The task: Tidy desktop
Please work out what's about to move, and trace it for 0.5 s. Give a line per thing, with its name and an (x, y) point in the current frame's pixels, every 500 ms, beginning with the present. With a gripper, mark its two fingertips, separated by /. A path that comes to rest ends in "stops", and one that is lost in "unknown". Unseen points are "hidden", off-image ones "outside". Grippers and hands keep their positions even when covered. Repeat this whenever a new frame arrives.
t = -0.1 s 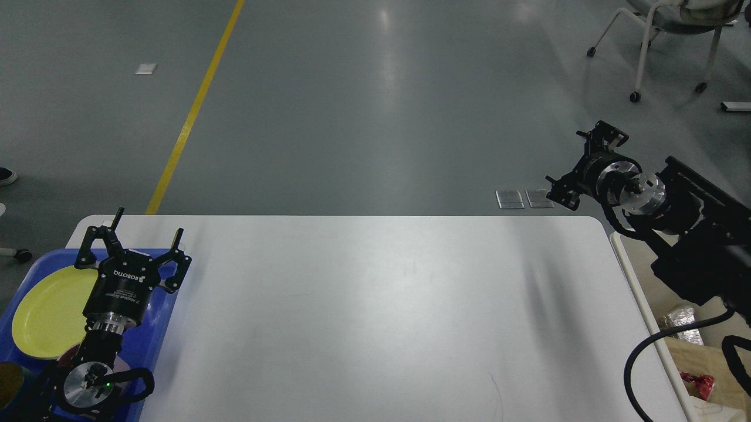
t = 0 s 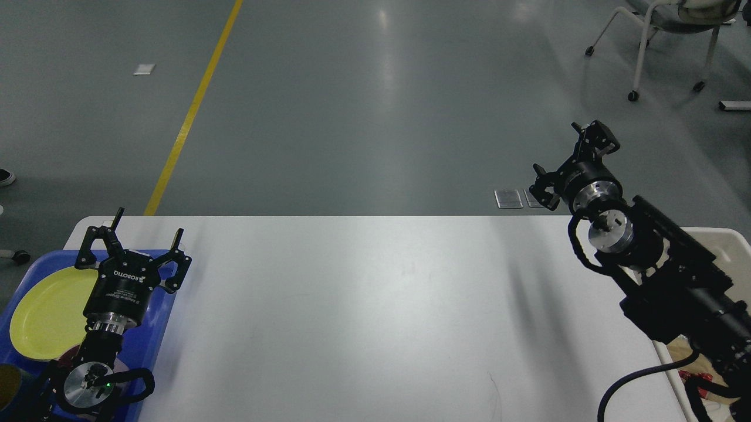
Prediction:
robot's right gripper: (573, 124)/(539, 163) (573, 180)/(534, 208)

